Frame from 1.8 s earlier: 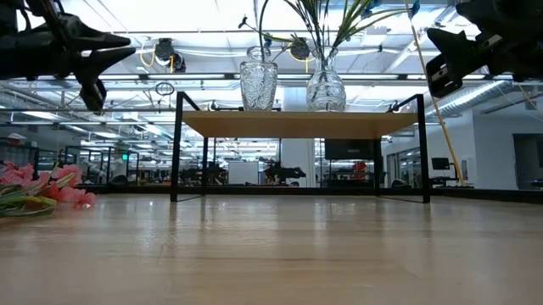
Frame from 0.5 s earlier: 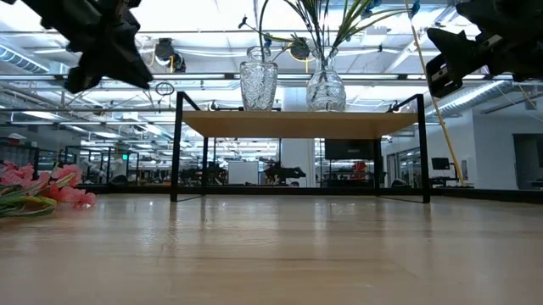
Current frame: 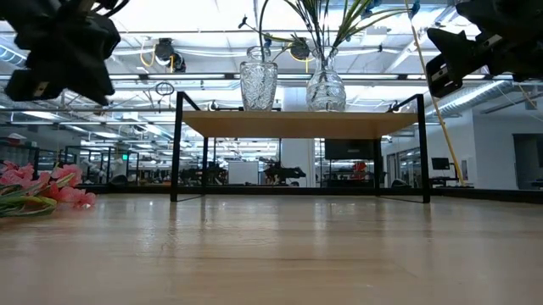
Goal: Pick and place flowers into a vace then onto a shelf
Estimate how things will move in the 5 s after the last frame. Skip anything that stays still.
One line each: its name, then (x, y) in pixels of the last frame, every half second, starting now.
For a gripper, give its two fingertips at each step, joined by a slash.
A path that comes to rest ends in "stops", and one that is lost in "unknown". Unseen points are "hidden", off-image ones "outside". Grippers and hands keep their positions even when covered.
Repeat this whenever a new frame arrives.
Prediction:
pink flower bouquet: (25, 193) (25, 193) (25, 193) (25, 193) (25, 193) (26, 193) (30, 194) (43, 193) (76, 192) (140, 177) (138, 79)
robot's left gripper: (110, 106)/(115, 99) (47, 130)/(72, 98) outside outside/(0, 173) outside/(15, 211) outside/(32, 218) (11, 224)/(28, 215) (15, 238)/(26, 237) (32, 239)/(33, 243) (84, 211)/(84, 211) (119, 103)/(119, 103)

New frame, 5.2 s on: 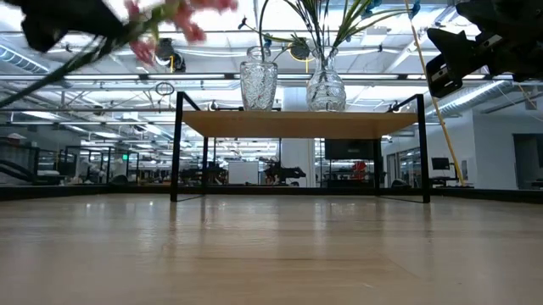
pink flower bouquet: (129, 32) (95, 8) (106, 8) (116, 8) (122, 8) (129, 8) (140, 8) (168, 5) (193, 4) (216, 4) (238, 5)
robot's left gripper: (131, 44)/(131, 44) outside outside outside outside outside outside outside outside outside outside

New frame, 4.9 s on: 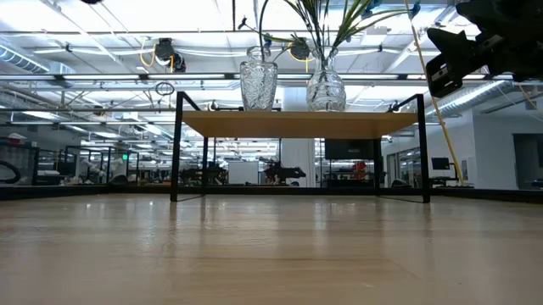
pink flower bouquet: (233, 4) (254, 6) (255, 8) (256, 8) (257, 11) (254, 15) (251, 17) (249, 19) (249, 19) (243, 18) (232, 20)
textured wide-mouth glass vase: (259, 81) (259, 81) (259, 81) (259, 81) (258, 81) (249, 83) stops
robot's left gripper: outside outside outside outside (256, 4)/(257, 3) (256, 21)/(256, 21) (250, 36)/(251, 36) (247, 48)/(249, 47) (250, 37)/(252, 35) (248, 32)/(253, 28) (245, 30)/(252, 23)

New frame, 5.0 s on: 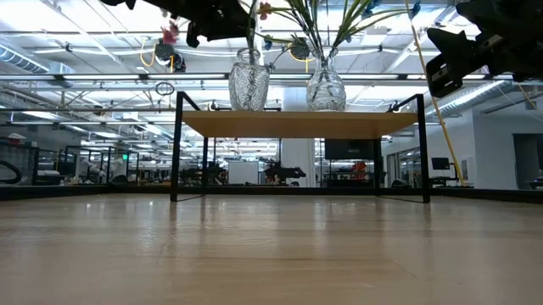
robot's left gripper: (245, 30)/(252, 24) (243, 40)/(253, 31) (243, 32)/(254, 24) (244, 33)/(254, 26) (243, 43)/(252, 38) (242, 40)/(250, 38) (241, 38)/(247, 37) (241, 28)/(246, 26) (242, 13)/(244, 3) outside outside

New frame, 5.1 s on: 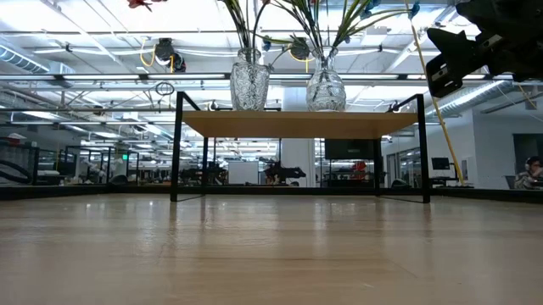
robot's left gripper: outside (178, 28)/(165, 16) (146, 68)/(145, 68) (135, 56)/(135, 56) (129, 28)/(129, 28) (118, 33)/(118, 33) (116, 46)/(116, 46) (120, 72)/(116, 68) (128, 61)/(124, 57) stops

